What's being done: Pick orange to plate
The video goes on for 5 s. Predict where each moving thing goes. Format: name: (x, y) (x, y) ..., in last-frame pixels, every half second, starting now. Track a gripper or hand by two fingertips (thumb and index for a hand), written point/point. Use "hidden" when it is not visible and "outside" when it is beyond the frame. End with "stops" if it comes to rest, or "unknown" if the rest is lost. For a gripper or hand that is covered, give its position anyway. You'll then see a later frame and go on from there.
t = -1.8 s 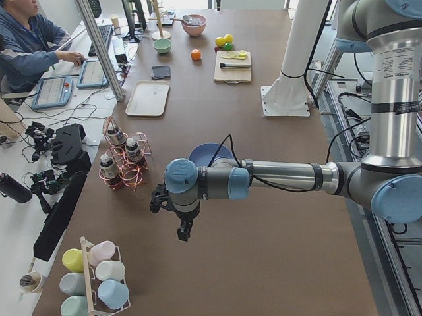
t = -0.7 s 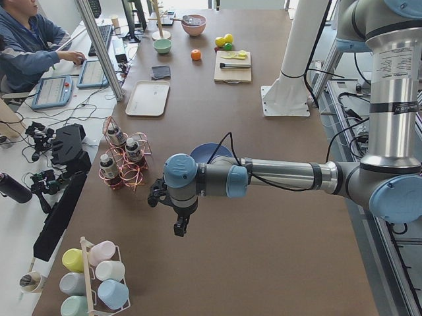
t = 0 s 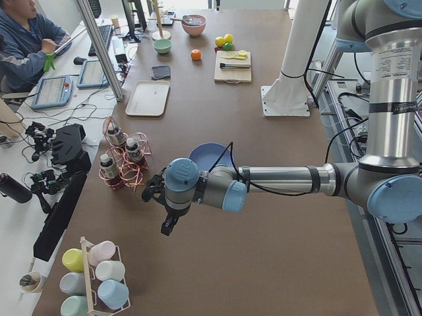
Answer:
blue plate: (211, 159) (211, 159) (211, 159) (211, 159) (211, 159) (205, 136) (198, 112) (194, 98) stops
hand on the left: (54, 43)/(57, 45) (60, 47)/(64, 49) (66, 51)/(70, 53) stops
robot's left gripper: (169, 229)/(182, 207) (172, 211)/(183, 190) (184, 196)/(191, 177) (200, 189)/(205, 171) (204, 187)/(208, 175) (205, 175)/(206, 174) (194, 137)/(194, 137) (194, 110)/(194, 109) (195, 109)/(195, 108) (193, 113)/(194, 105) (178, 130)/(180, 114)
robot's right gripper: (218, 10)/(217, 5) (214, 9)/(213, 4) (210, 14)/(209, 9) (208, 20)/(208, 15) (208, 20)/(208, 16) (208, 20)/(208, 16) (208, 20)/(207, 16) (208, 20)/(208, 16) (207, 20)/(207, 16) (205, 21)/(205, 17) (194, 26)/(195, 21)

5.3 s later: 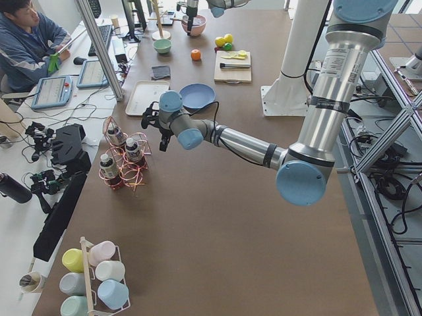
orange: (196, 55) (196, 55) (196, 55) (196, 55) (196, 55) (196, 56) (195, 67) (193, 78) (194, 88) (196, 93) (197, 95)
robot's left gripper: (163, 150)/(169, 134) (148, 190)/(158, 170) (156, 212)/(167, 190) (158, 214)/(168, 191) (159, 215)/(169, 192) (159, 215)/(169, 192) (160, 215)/(170, 192) (168, 222)/(177, 198) (171, 224)/(179, 200) (173, 224)/(181, 200) (174, 225)/(182, 201)
robot's right gripper: (189, 35)/(190, 29) (187, 46)/(189, 39) (190, 52)/(191, 46) (193, 56)/(194, 49) (195, 59)/(196, 52) (195, 59)/(196, 53) (189, 61)/(191, 55) (189, 77)/(193, 71) (190, 94)/(195, 87) (193, 100)/(198, 92) (195, 99)/(199, 91)

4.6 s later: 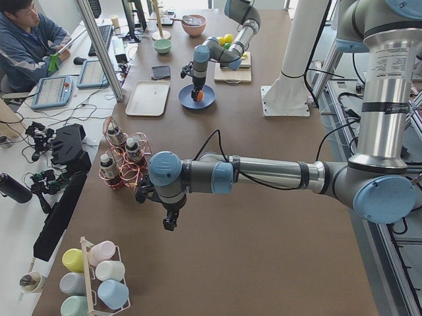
robot's left gripper: (174, 225)/(182, 201) (175, 225)/(182, 201) (180, 232)/(187, 208) (193, 245)/(197, 220) stops
robot's right gripper: (194, 100)/(198, 92) (194, 99)/(199, 90) (184, 84)/(189, 75) (180, 47)/(182, 39) (191, 19)/(189, 12) (208, 6)/(206, 0) (216, 7)/(216, 1) stops

